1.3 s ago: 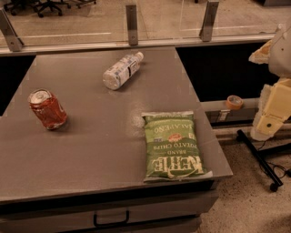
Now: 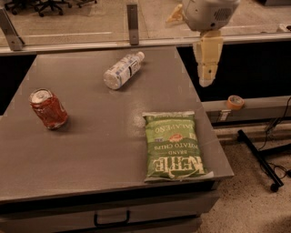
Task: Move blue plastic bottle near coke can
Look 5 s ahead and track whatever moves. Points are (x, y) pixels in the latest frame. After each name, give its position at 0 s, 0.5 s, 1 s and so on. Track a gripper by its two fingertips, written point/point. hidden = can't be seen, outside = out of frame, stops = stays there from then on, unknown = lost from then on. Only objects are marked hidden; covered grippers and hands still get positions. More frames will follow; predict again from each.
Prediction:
robot gripper with yellow fingers: (167, 21)/(205, 85) (139, 27)/(181, 83) (110, 33)/(157, 81) (108, 37)/(153, 81) (97, 41)/(146, 77) (90, 48)/(139, 76) (94, 58)/(134, 78) (103, 68)/(129, 82) (105, 73)/(122, 82) stops

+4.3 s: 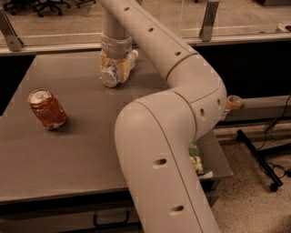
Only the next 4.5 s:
clear plastic bottle with blue label: (118, 69) (118, 69) (114, 69) (108, 68) (101, 73) (95, 81) (88, 89) (89, 95) (91, 99) (91, 101)
robot gripper with yellow fingers: (105, 73)/(122, 82) (105, 73)/(122, 82) (100, 72)/(118, 82) (93, 71)/(111, 82) (86, 75)/(104, 87) (78, 82)/(96, 95) (71, 90)/(89, 103) (72, 95)/(90, 110) (68, 95)/(95, 116) (65, 86)/(105, 118)

